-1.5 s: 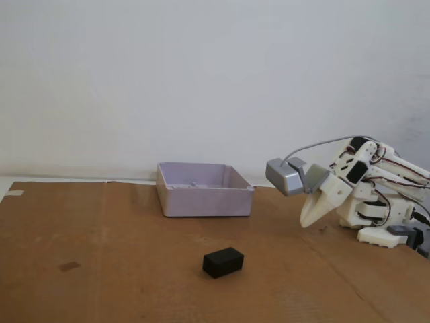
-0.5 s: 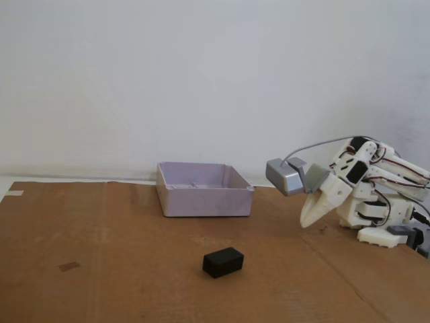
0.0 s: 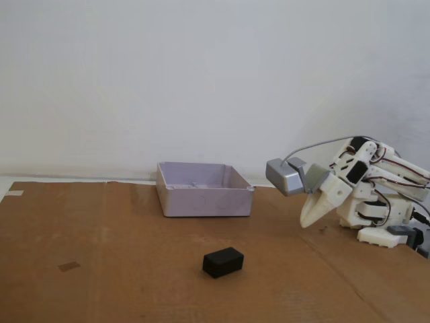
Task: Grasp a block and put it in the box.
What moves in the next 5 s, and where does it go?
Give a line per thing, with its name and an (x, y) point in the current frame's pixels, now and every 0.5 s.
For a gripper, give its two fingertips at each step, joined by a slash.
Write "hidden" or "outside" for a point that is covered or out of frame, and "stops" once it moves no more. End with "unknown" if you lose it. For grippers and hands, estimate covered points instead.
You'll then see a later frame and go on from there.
gripper: (302, 225)/(302, 224) (302, 225)/(302, 224) (302, 225)/(302, 224) (302, 225)/(302, 224) (302, 224)/(302, 224) (301, 227)/(301, 227) (291, 210)/(291, 210) (276, 203)/(276, 203) (265, 199)/(265, 199) (255, 204)/(254, 204) (245, 224)/(245, 224)

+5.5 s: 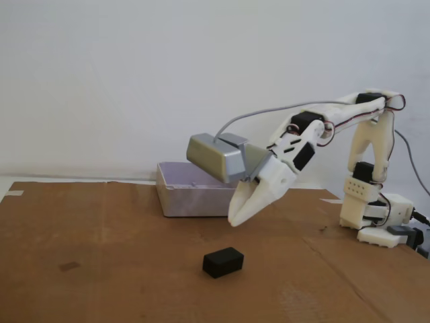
gripper: (230, 223)/(230, 223) (231, 235)/(231, 235) (224, 230)/(223, 229) (222, 230)/(202, 211) (217, 221)/(196, 197) (220, 243)/(197, 222) (220, 245)/(198, 225) (226, 254)/(203, 236) (236, 261)/(214, 244) (241, 268)/(218, 254) (242, 278)/(218, 266)

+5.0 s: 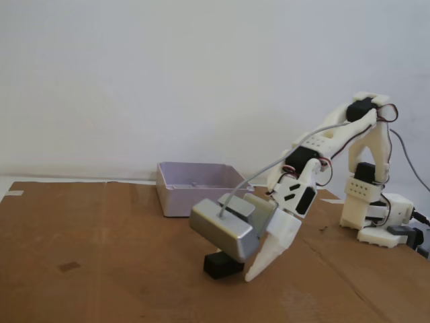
black block: (224, 264) (223, 263) (222, 263) (222, 263) (222, 263) (221, 258) (217, 244) (201, 203) (195, 185) (191, 171) (188, 160)
gripper: (242, 278)/(218, 266) (232, 271)/(207, 258) (226, 275)/(201, 261) (225, 276)/(207, 266) (225, 276)/(214, 270) (224, 274)/(214, 268) (219, 254)/(209, 246) (199, 210)/(190, 198) (183, 179)/(175, 167) (182, 167)/(175, 155) (183, 163)/(177, 152)

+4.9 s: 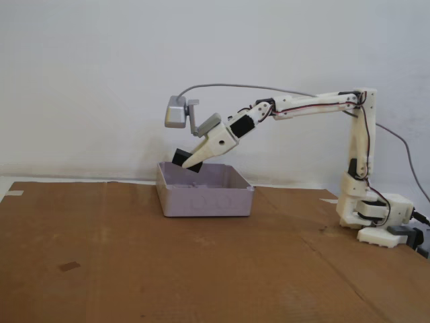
black block: (187, 161) (191, 155) (200, 162) (207, 172) (207, 175) (207, 178) (207, 180) (206, 180) (206, 182) (206, 191) (206, 191)
gripper: (183, 164)/(176, 153) (186, 158)/(180, 148) (195, 165)/(189, 155) (202, 175)/(195, 166) (200, 176)/(194, 167) (202, 183)/(194, 174) (201, 183)/(194, 175) (201, 184)/(194, 175) (201, 184)/(193, 174) (201, 184)/(189, 169) (200, 183)/(187, 168)

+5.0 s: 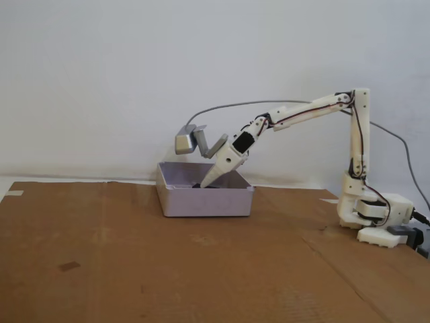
gripper: (200, 183)/(187, 168) (197, 167)/(186, 151) (195, 150)/(189, 138) (201, 119)/(201, 119) (203, 114)/(203, 114) (213, 126)/(213, 126) (235, 141)/(235, 141) (251, 155)/(251, 155) (261, 172)/(261, 172) (263, 180)/(263, 180) (264, 180)/(264, 180)

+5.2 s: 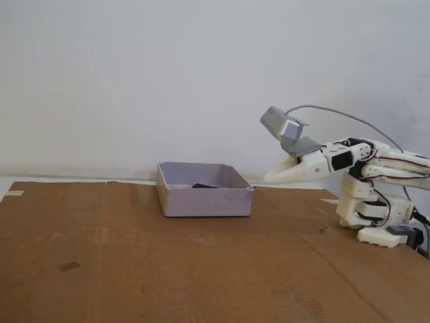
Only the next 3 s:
gripper: (264, 177)/(264, 177) (265, 179)/(265, 179) (275, 199)/(275, 199) (287, 213)/(287, 213) (299, 224)/(299, 224) (302, 225)/(302, 225) (302, 225)/(302, 225)

